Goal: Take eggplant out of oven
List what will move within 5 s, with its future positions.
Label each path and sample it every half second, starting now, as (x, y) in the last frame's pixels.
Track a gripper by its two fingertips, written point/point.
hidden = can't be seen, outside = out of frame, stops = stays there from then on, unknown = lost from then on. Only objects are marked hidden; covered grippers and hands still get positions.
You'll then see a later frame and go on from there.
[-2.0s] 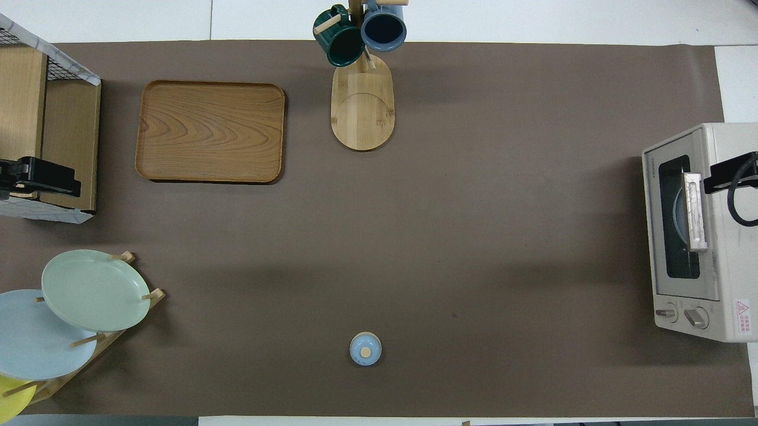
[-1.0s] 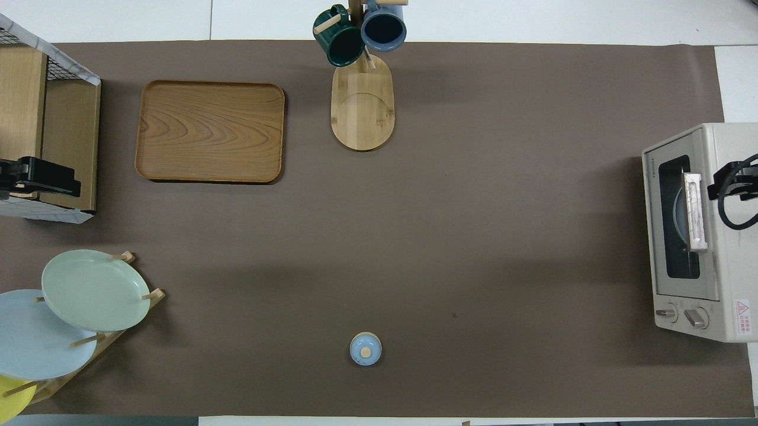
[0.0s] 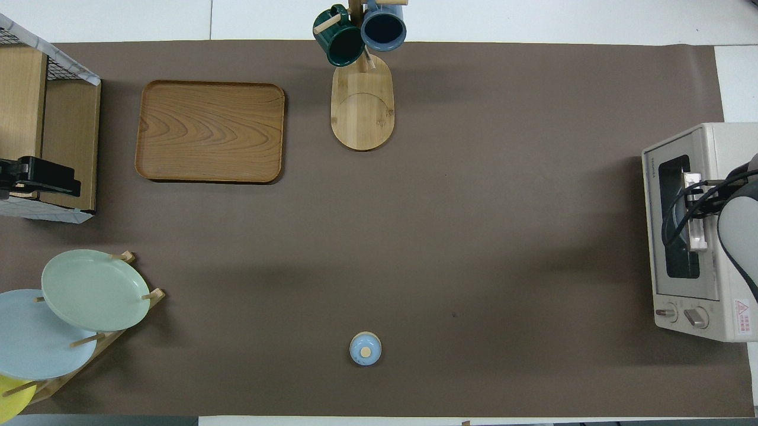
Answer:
toaster oven door: (681, 215) (679, 215) (662, 216) (631, 219) (619, 221) stops
robot's right gripper: (697, 212)/(696, 212) (689, 213)/(689, 213) (655, 213)/(654, 213) (598, 213)/(597, 213) (571, 211)/(571, 211) (563, 195)/(563, 195) (578, 192)/(565, 191) (620, 207)/(591, 206) (640, 215)/(612, 214) (628, 217)/(627, 217) (557, 193)/(556, 194)

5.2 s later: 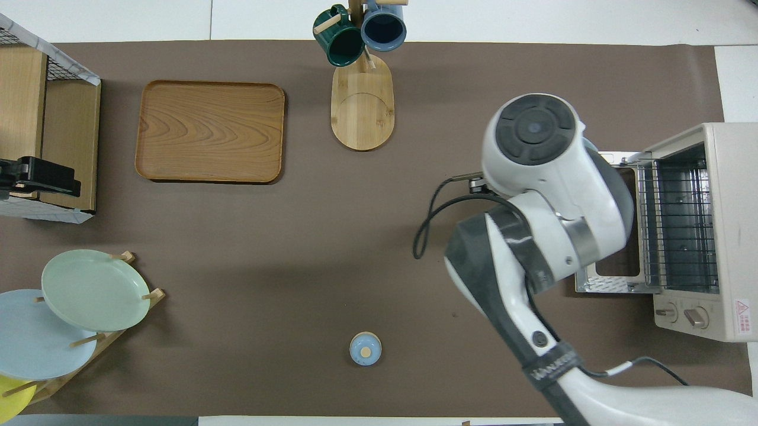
toaster oven door: (614, 221) (614, 221) (614, 221) (614, 221) (614, 221) (614, 221) (614, 221) (614, 221) (614, 221) (660, 217) (675, 215)
light blue plate: (568, 183) (427, 210) (381, 226) stops
dark purple eggplant: hidden (437, 212) (388, 227) stops
robot's left gripper: (70, 187)/(3, 190) (70, 187)/(3, 190) (70, 187)/(3, 190) (70, 187)/(3, 190) (70, 187)/(3, 190) (77, 188)/(10, 190) (152, 196)/(89, 191) (280, 191)/(227, 185) (368, 207)/(322, 203) (397, 235)/(356, 231) (401, 240)/(360, 237)
robot's right gripper: (506, 189)/(505, 189) (372, 214)/(371, 214) (337, 224)/(336, 223) (345, 212)/(331, 210) (495, 169)/(495, 169) (552, 204)/(552, 203) (552, 219)/(551, 219) (567, 219)/(566, 219) (582, 215)/(581, 215) (656, 209)/(655, 209) (682, 211)/(674, 211)

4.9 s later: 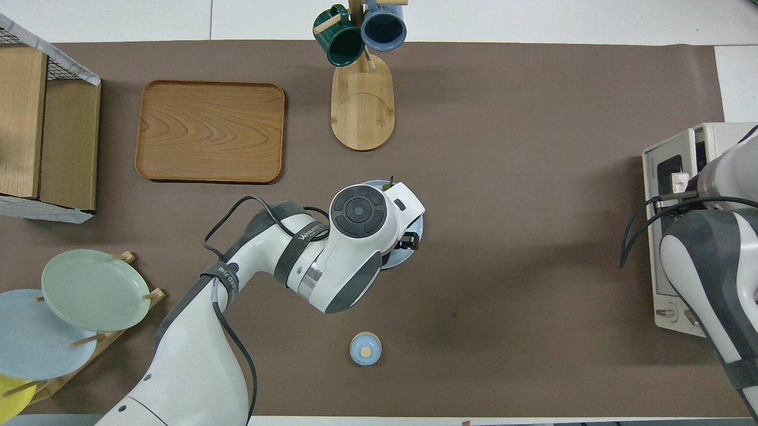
dark purple eggplant: (384, 225) (379, 222) (360, 200) (273, 157) (197, 131) (194, 118) (199, 119) stops
robot's left gripper: (401, 241)/(361, 238) (389, 239)/(371, 237) (368, 212)/(350, 212) (287, 165)/(267, 168) (201, 147)/(184, 149) (206, 130)/(190, 132) (208, 131)/(189, 132) (195, 112)/(152, 116) (114, 116)/(58, 122) (73, 163)/(6, 168) (99, 198)/(35, 201)
robot's right gripper: (680, 209)/(672, 210) (694, 208)/(671, 208) (711, 198)/(652, 197) (709, 197)/(649, 197) (711, 185)/(649, 186) (716, 183)/(654, 184) (725, 184)/(662, 183) (736, 185)/(673, 183) (747, 187)/(682, 185) stops

